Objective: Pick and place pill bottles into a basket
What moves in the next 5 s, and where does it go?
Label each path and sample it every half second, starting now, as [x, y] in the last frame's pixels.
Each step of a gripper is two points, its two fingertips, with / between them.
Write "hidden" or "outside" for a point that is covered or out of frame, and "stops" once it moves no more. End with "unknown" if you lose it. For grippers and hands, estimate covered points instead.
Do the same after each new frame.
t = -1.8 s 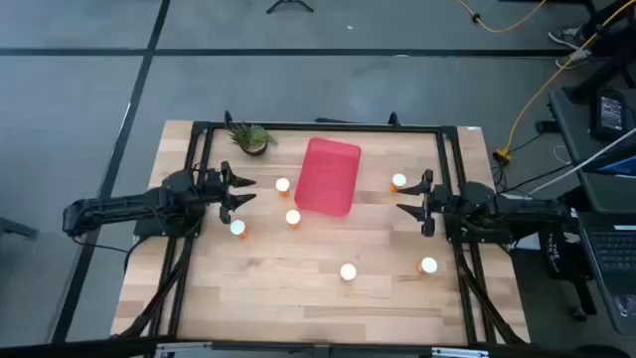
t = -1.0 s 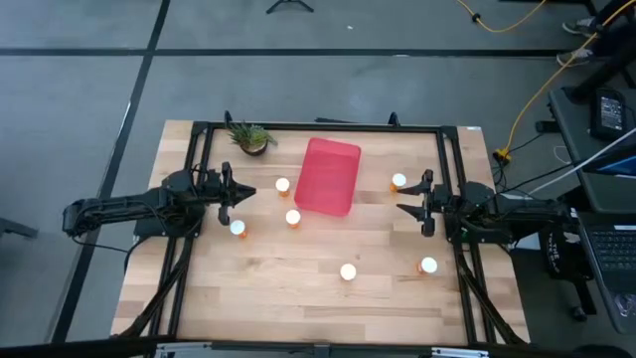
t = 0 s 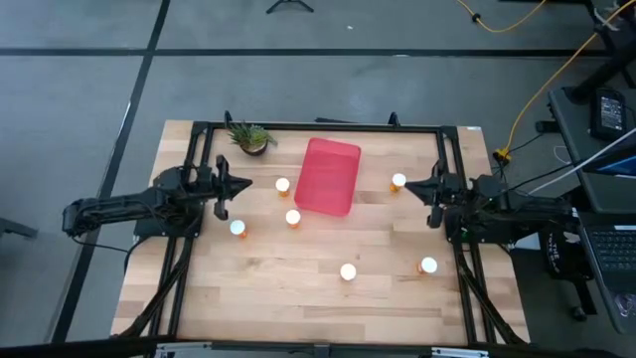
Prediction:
robot's left gripper: [253, 181]/[253, 181] [253, 171]/[253, 171] [249, 154]/[252, 162] [249, 153]/[256, 167] [249, 153]/[256, 167] [252, 157]/[257, 173] stops
robot's right gripper: [406, 186]/[406, 184] [414, 178]/[415, 175] [406, 173]/[407, 172] [398, 182]/[403, 169] [398, 181]/[407, 167] [396, 186]/[405, 175] [399, 192]/[410, 182] [401, 194]/[413, 186] [399, 197]/[411, 190] [396, 194]/[408, 187] [394, 189]/[405, 182]

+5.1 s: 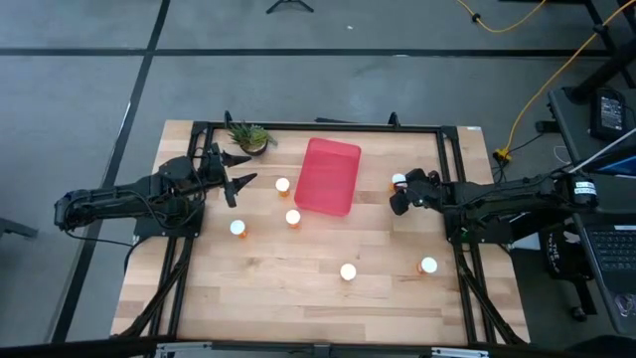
orange pill bottle with white cap: [397, 183] [397, 182] [396, 181] [396, 181] [393, 178] [387, 172] [381, 169] [369, 172] [358, 175] [349, 172] [345, 161]
robot's right gripper: [394, 188]/[405, 181] [393, 184]/[404, 177] [392, 183]/[403, 175] [393, 182]/[402, 176] [390, 180]/[400, 173] [386, 175]/[394, 166] [381, 178]/[387, 166] [380, 185]/[385, 172] [364, 186]/[369, 172] [344, 176]/[348, 163] [338, 158]/[342, 145]

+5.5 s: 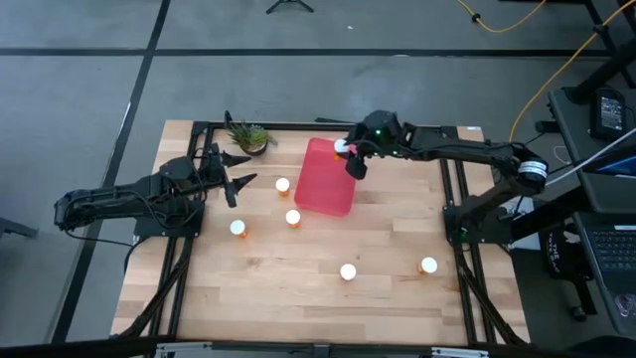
robot's left gripper: [252, 159]/[257, 174] [253, 161]/[258, 176] [255, 165]/[258, 181] [255, 166]/[258, 181] [255, 166]/[258, 181] [255, 166]/[258, 181] [255, 166]/[258, 181] [255, 166]/[258, 181] [255, 166]/[258, 181] [256, 169]/[259, 184] [258, 180]/[258, 197]
robot's right gripper: [338, 155]/[342, 143] [334, 164]/[338, 153] [335, 159]/[340, 148] [335, 162]/[341, 152] [336, 161]/[342, 151] [336, 160]/[342, 151] [338, 161]/[343, 152] [337, 163]/[344, 151] [341, 158]/[348, 145] [352, 162]/[356, 152] [359, 193]/[359, 193]

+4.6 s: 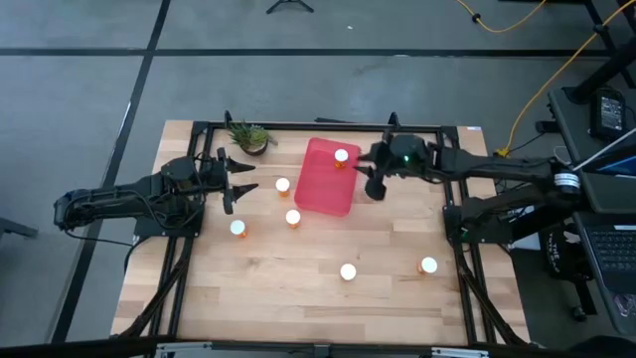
robot's left gripper: [256, 169]/[259, 185] [258, 184]/[257, 200] [260, 178]/[261, 194] [272, 170]/[274, 187] [272, 168]/[272, 184] [271, 173]/[272, 188] [269, 174]/[271, 187] [273, 184]/[275, 197] [278, 181]/[281, 194] [282, 179]/[285, 193] [283, 177]/[287, 191]
robot's right gripper: [355, 170]/[357, 163] [361, 198]/[361, 198] [368, 200]/[368, 198] [371, 187]/[372, 185] stops

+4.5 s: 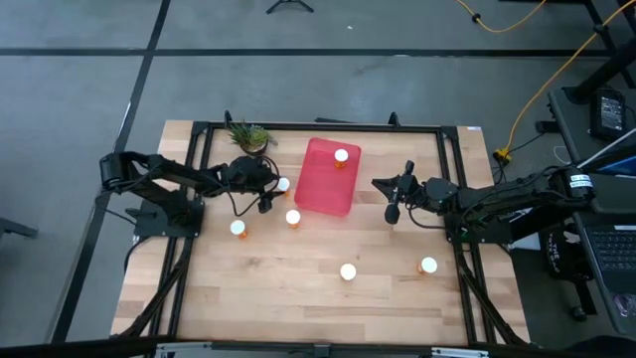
orange pill bottle with white cap: [283, 187] [283, 186] [283, 186] [283, 185] [280, 184] [277, 183] [276, 183] [274, 183] [280, 183] [297, 178] [307, 171]
robot's left gripper: [282, 179]/[285, 193] [283, 177]/[287, 191] [284, 179]/[286, 190] [284, 179]/[286, 190] [285, 176]/[287, 187] [275, 174]/[278, 185] [273, 175]/[275, 187] [273, 173]/[275, 185] [278, 175]/[279, 189] [300, 172]/[301, 185] [310, 161]/[311, 173]

